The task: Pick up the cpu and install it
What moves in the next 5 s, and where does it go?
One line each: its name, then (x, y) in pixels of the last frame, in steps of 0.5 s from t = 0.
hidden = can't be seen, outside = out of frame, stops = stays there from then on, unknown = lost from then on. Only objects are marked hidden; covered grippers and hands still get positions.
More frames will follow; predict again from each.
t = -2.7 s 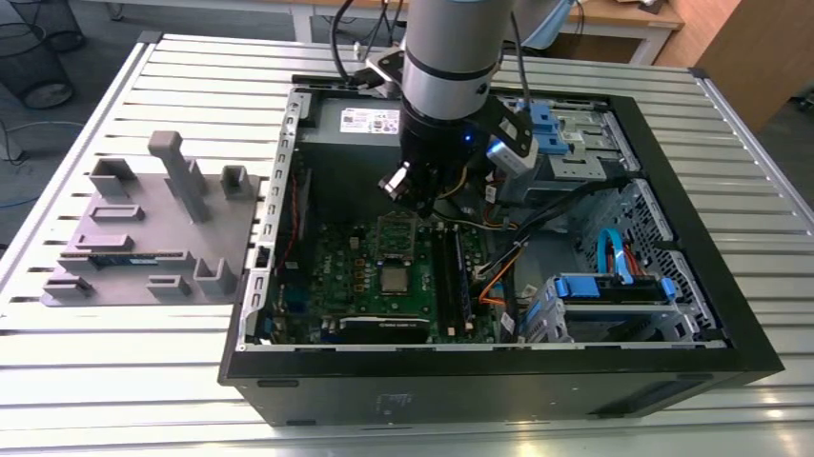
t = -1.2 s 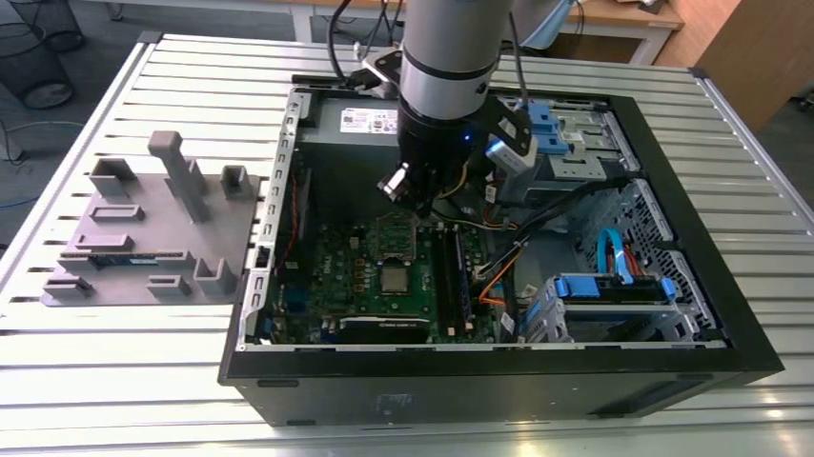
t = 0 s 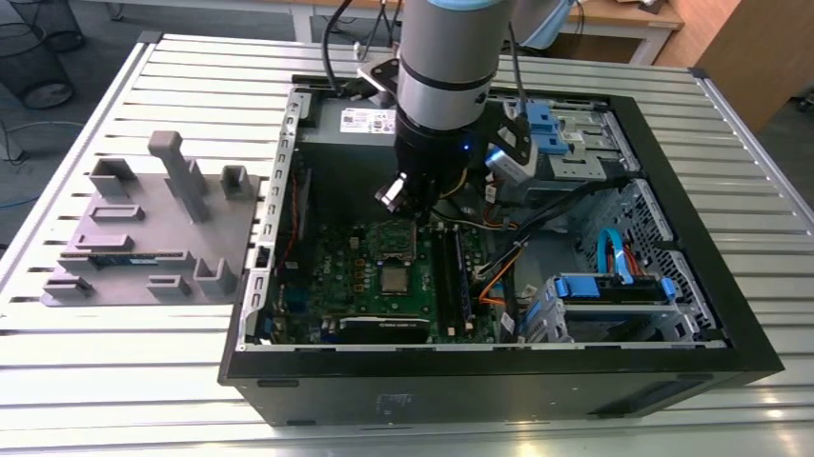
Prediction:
metal CPU socket load plate: (396, 242) (396, 243) (396, 245) (396, 246) (396, 247) (396, 248) (396, 249) (396, 250) (395, 256) (395, 266) (394, 275)

